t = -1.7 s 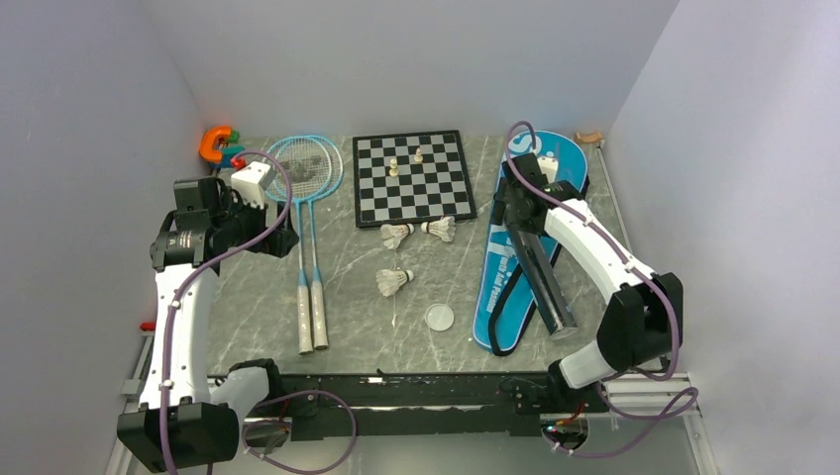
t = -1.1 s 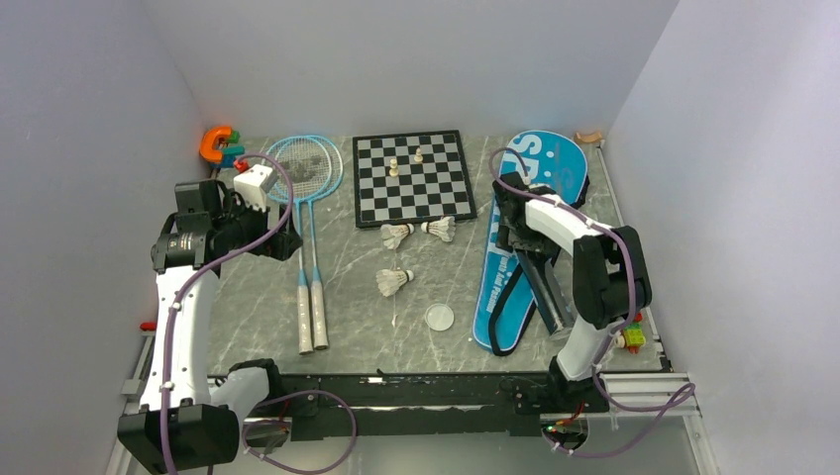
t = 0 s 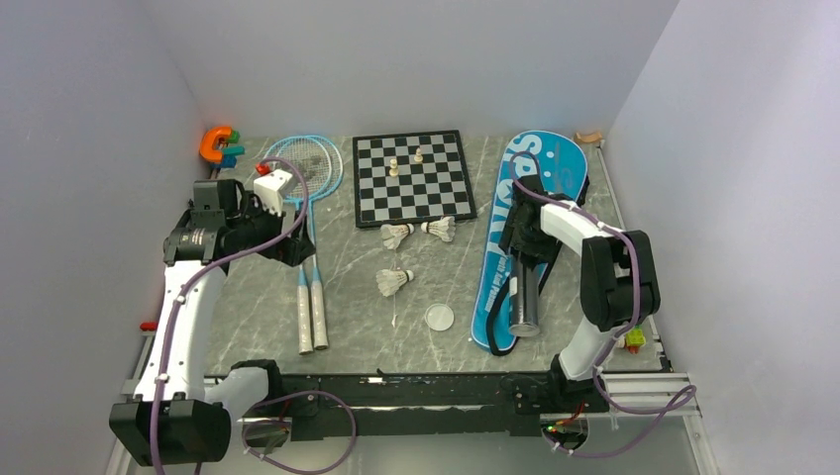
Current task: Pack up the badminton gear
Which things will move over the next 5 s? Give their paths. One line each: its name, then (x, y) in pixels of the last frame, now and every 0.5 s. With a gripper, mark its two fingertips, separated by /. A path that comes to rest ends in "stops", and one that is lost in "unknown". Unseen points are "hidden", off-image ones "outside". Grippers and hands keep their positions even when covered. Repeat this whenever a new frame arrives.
black shuttlecock tube: (525, 269) (496, 250) (441, 218) (396, 215) (377, 216) (360, 226) (334, 236) (308, 247) (296, 260) (300, 270) (303, 275)
robot's left gripper: (283, 234)/(314, 249) (299, 234)/(329, 251) (321, 230)/(345, 256) (350, 234)/(363, 263) (364, 230)/(372, 260) (368, 237)/(375, 261) (358, 246)/(366, 271) (298, 240)/(313, 268) (273, 261)/(287, 292) (281, 277)/(292, 309) (283, 275)/(295, 308)
robot's right gripper: (508, 253)/(536, 262) (498, 234)/(523, 247) (424, 206)/(450, 219) (374, 206)/(398, 217) (356, 209)/(379, 220) (345, 219)/(367, 229) (359, 209)/(387, 220) (425, 181)/(454, 194) (389, 229)/(420, 230) (393, 239)/(414, 235) (401, 232)/(403, 232)

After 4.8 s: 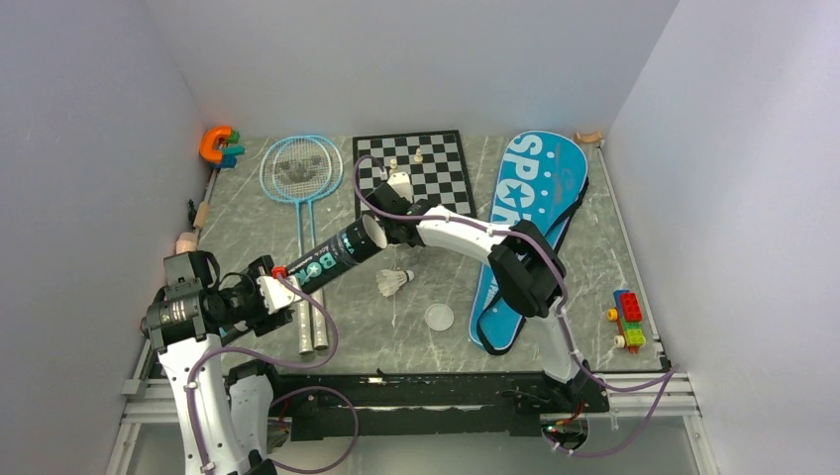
black shuttlecock tube: (303, 274) (305, 278) (309, 282) (312, 285) (312, 289) (312, 291) (312, 286) (310, 283) (297, 267) (287, 258) (286, 259)
white shuttlecock: hidden (409, 211) (414, 235) (415, 261) (394, 269) (388, 272) (383, 264) (383, 262) hidden hidden hidden
robot's left gripper: (283, 276)/(294, 308) (286, 276)/(298, 309) (297, 275)/(304, 309) (299, 275)/(305, 309) (302, 278)/(307, 312) (303, 278)/(307, 312) (303, 276)/(308, 310) (301, 276)/(307, 309) (288, 264)/(302, 292) (277, 259)/(295, 284) (277, 259)/(294, 284)
robot's right gripper: (397, 234)/(405, 233) (413, 220)/(413, 220) (466, 224)/(466, 224) (433, 259)/(433, 259) (407, 264)/(409, 263) (407, 256)/(417, 250) (398, 266)/(413, 258) (409, 241)/(430, 234) (422, 264)/(454, 261) (385, 289)/(418, 276) (392, 282)/(412, 274)

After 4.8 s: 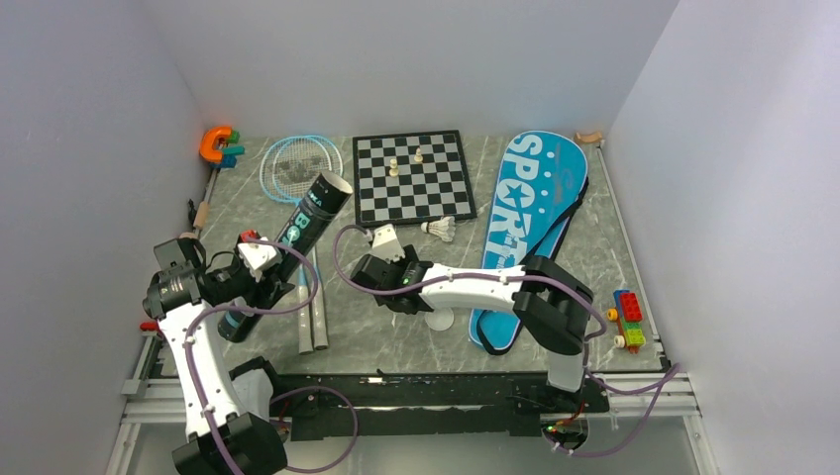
black shuttlecock tube: (285, 257) (289, 262) (295, 273) (307, 284) (309, 286) (310, 287) (311, 287) (308, 287) (309, 287) (307, 283) (305, 281)
white shuttlecock: hidden hidden (436, 224) (417, 255) (404, 259) (392, 261) (383, 261) (381, 261) hidden hidden hidden
robot's left gripper: (277, 259)/(294, 284) (280, 264)/(296, 290) (288, 273)/(300, 302) (294, 278)/(302, 311) stops
robot's right gripper: (387, 286)/(413, 276) (401, 275)/(403, 274) (445, 223)/(445, 223) (426, 244)/(426, 244) (404, 251)/(404, 251) (394, 249)/(406, 245) (394, 258)/(412, 252) (367, 267)/(389, 259) (421, 213)/(443, 207) (454, 219)/(478, 227) (442, 219)/(457, 228)

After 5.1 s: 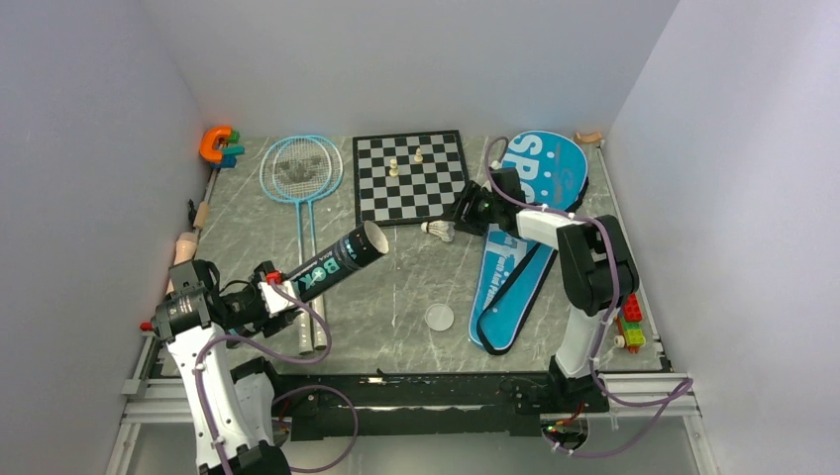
black shuttlecock tube: (304, 281) (305, 285) (308, 293) (310, 299) (313, 302) (315, 302) (314, 299) (313, 297) stops
white shuttlecock: (440, 230) (431, 236) (414, 250) (399, 268) (392, 276) (392, 279) (390, 276) (387, 273) hidden hidden hidden
robot's left gripper: (291, 279)/(303, 309) (289, 280)/(301, 310) (293, 289)/(298, 320) (297, 292)/(301, 323) (301, 295)/(304, 327) (301, 295)/(304, 327) (302, 290)/(306, 322) stops
robot's right gripper: (441, 217)/(454, 226) (441, 221)/(441, 221) (426, 228)/(426, 228) (399, 268)/(399, 268) (372, 269)/(383, 267) (411, 252)/(423, 248) (415, 268)/(433, 265) (392, 277)/(410, 274) (379, 275)/(402, 272) (434, 272)/(457, 274) (447, 314)/(465, 313)

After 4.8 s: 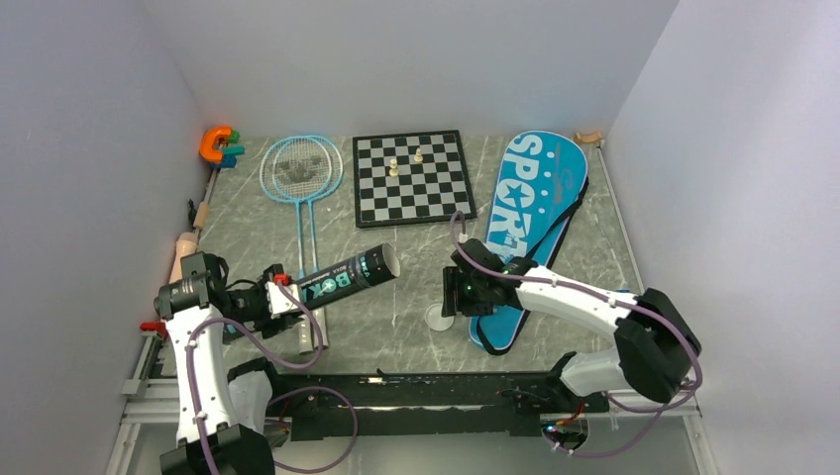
black shuttlecock tube: (312, 290) (312, 290) (312, 290) (315, 300) (318, 300) stops
round translucent tube lid: (440, 316) (440, 316) (437, 315) (427, 267) (408, 275) (403, 278) stops
robot's right gripper: (444, 313)/(465, 312) (445, 315)/(457, 314) (451, 312)/(451, 312) (441, 263)/(441, 263) (419, 273)/(419, 273) (409, 281)/(409, 281) stops

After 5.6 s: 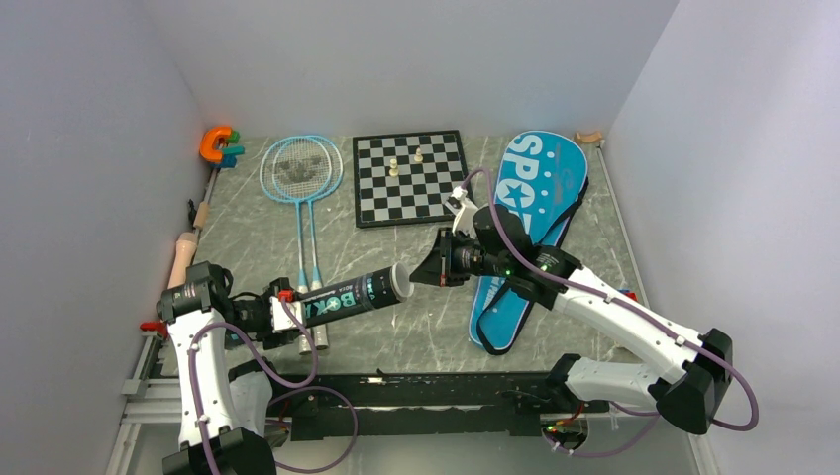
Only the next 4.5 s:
black shuttlecock tube: (322, 304) (321, 304) (320, 304) (319, 304) (318, 304) (315, 304) (310, 303) (293, 295) (269, 287) (245, 278)
round translucent tube lid: (403, 281) (402, 281) (401, 282) (398, 283) (398, 283) (395, 282) (388, 280) (355, 262) (307, 243) (261, 224)
robot's left gripper: (304, 298)/(307, 330) (304, 298)/(307, 329) (304, 297)/(307, 329) (303, 298)/(307, 329) (302, 298)/(305, 330) (302, 298)/(305, 330) (298, 297)/(301, 329) (277, 268)/(293, 292) (224, 292)/(250, 298) (218, 308)/(253, 316)
robot's right gripper: (411, 277)/(411, 277) (410, 278)/(410, 278) (411, 278)/(411, 278) (404, 282)/(408, 282) (396, 281)/(406, 279) (397, 282)/(401, 281) (389, 282)/(393, 281) (446, 217)/(473, 223) (502, 253)/(535, 272) (532, 261)/(561, 287)

